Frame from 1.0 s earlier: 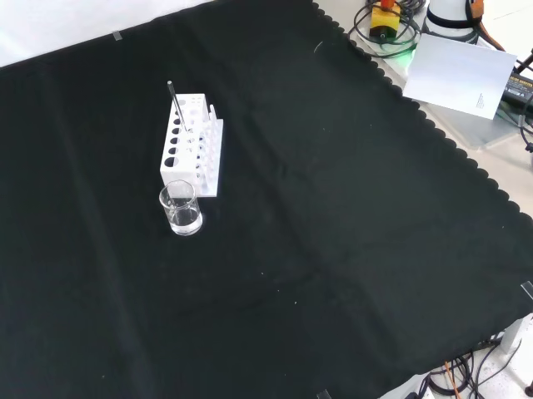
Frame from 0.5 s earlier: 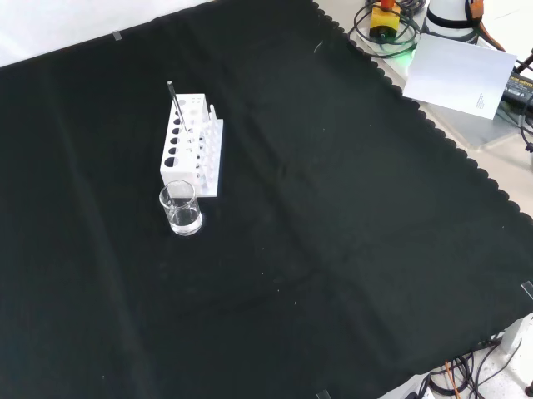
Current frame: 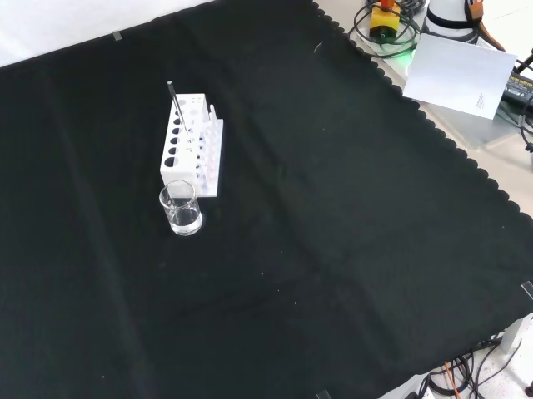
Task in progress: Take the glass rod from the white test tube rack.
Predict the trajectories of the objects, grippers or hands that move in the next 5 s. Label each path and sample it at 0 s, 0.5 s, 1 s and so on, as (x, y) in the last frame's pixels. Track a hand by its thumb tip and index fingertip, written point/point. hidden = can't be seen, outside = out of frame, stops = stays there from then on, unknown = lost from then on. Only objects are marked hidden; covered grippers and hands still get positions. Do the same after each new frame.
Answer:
white robot hand: outside outside outside outside (177, 22)/(107, 7) (181, 40)/(119, 32) (187, 60)/(129, 57) (189, 76)/(136, 76) (192, 89)/(144, 94) (192, 96)/(149, 102) (190, 99)/(153, 105)

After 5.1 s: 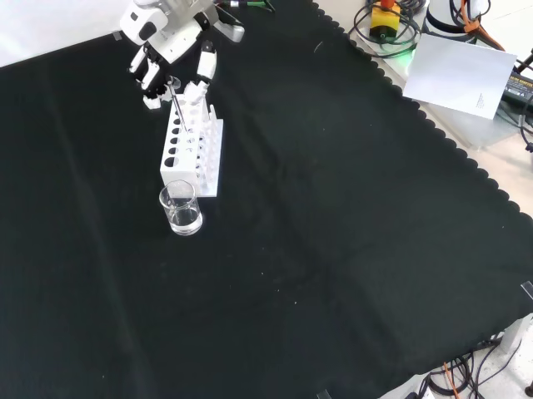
glass rod: (183, 121) (184, 121) (184, 121) (185, 122) (186, 122) (186, 121) (186, 121) (185, 114) (184, 107) (185, 96) (188, 79)
white robot hand: (190, 99)/(154, 106) (191, 100)/(159, 107) (187, 93)/(156, 100) (187, 92)/(163, 99) (187, 93)/(164, 99) (187, 90)/(164, 97) (188, 91)/(167, 98) (188, 83)/(168, 87) (187, 75)/(170, 75) (190, 62)/(174, 59) (197, 40)/(181, 35)

